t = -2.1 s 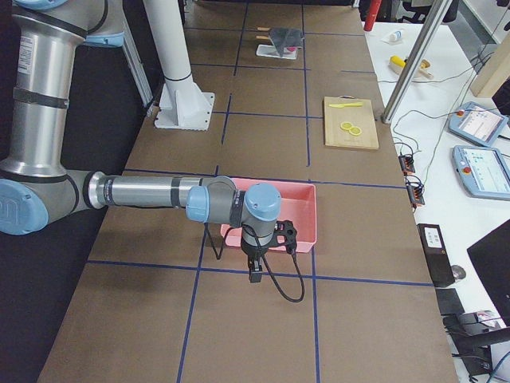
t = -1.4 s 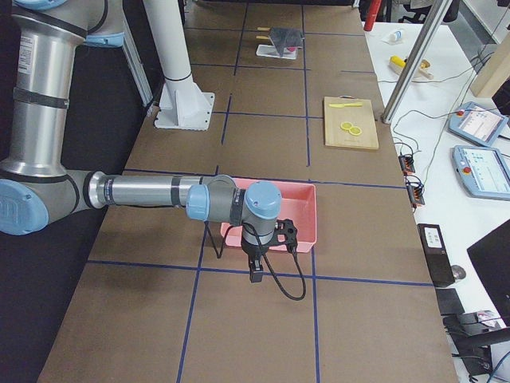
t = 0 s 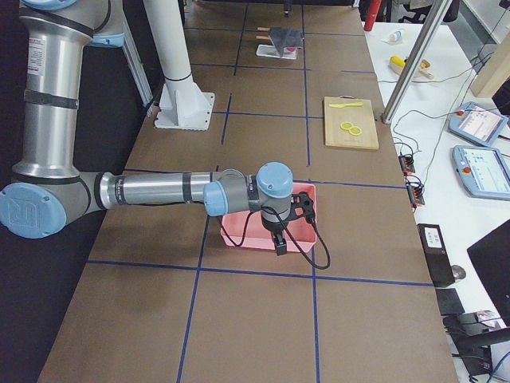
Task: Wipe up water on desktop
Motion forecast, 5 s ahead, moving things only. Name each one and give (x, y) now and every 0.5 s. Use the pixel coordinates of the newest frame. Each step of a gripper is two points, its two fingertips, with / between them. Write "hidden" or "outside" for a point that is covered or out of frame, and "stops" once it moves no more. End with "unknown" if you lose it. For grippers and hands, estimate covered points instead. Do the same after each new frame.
grey and pink cloth: (285, 40) (285, 40) (285, 40) (286, 39) (286, 38) (291, 42) (294, 52) (295, 65) (295, 71) (290, 76) (284, 77)
robot's left gripper: (288, 13)/(285, 19) (286, 23)/(285, 29) (286, 27)/(285, 31) (286, 30)/(286, 30) (287, 28)/(287, 28) (294, 31)/(295, 31) (297, 42)/(298, 42) (294, 55)/(294, 55) (293, 56)/(294, 56) (288, 58)/(288, 58) (281, 61)/(282, 61)
robot's right gripper: (271, 224)/(278, 250) (271, 224)/(278, 250) (271, 224)/(278, 250) (271, 224)/(278, 249) (272, 220)/(280, 245) (277, 204)/(289, 227) (283, 171)/(302, 186) (285, 124)/(303, 136) (276, 94)/(293, 104) (267, 83)/(284, 92) (266, 81)/(283, 89)

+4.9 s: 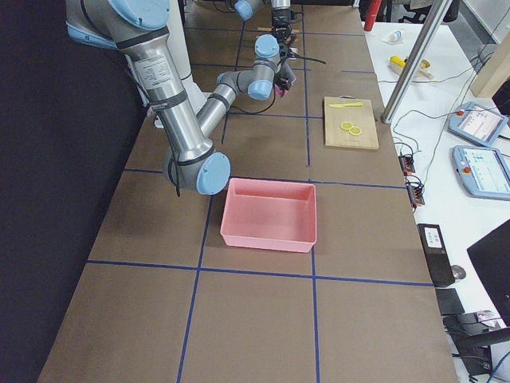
grey and pink cloth: (284, 77) (283, 77) (282, 78) (283, 81) (284, 85) (286, 89) (291, 99) (293, 109) (286, 120) (280, 131) (276, 128)
robot's left gripper: (282, 61)/(283, 61) (279, 62)/(280, 62) (279, 61)/(279, 61) (277, 61)/(281, 61) (266, 51)/(281, 50) (266, 42)/(275, 46) (272, 32)/(273, 40) (279, 11)/(276, 20) outside outside outside
robot's right gripper: (266, 82)/(283, 89) (266, 81)/(283, 89) (274, 86)/(279, 88) (280, 87)/(281, 87) (281, 90)/(281, 90) (282, 99)/(283, 99) (284, 109)/(285, 110) (285, 116)/(286, 117) (281, 126)/(281, 127) (272, 143)/(272, 144) (262, 130)/(262, 130)

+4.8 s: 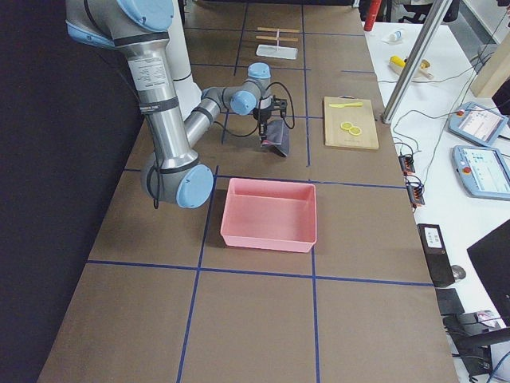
grey and pink cloth: (277, 137) (275, 116) (273, 109) (271, 126) (273, 130) (275, 134) (280, 114) (286, 119) (292, 126) (289, 155) (286, 183)
robot's right gripper: (264, 140)/(264, 141) (262, 112)/(262, 113) (262, 105)/(262, 106) (261, 134)/(261, 134) (259, 166)/(259, 166) (265, 150)/(265, 151) (268, 116)/(268, 117) (272, 108)/(272, 109) (284, 132)/(284, 133) (287, 175)/(287, 176) (273, 211)/(273, 212)

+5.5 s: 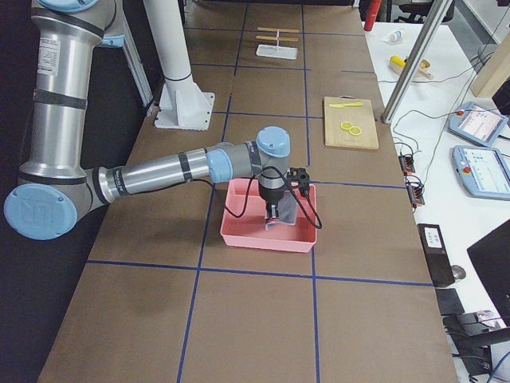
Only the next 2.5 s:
grey and pink cloth: (284, 211) (285, 218) (287, 224) stops
robot's right gripper: (270, 216)/(270, 217) (271, 210)/(272, 220) (268, 208)/(271, 232) (257, 238)/(260, 266) (254, 245)/(256, 273) (254, 245)/(255, 273)

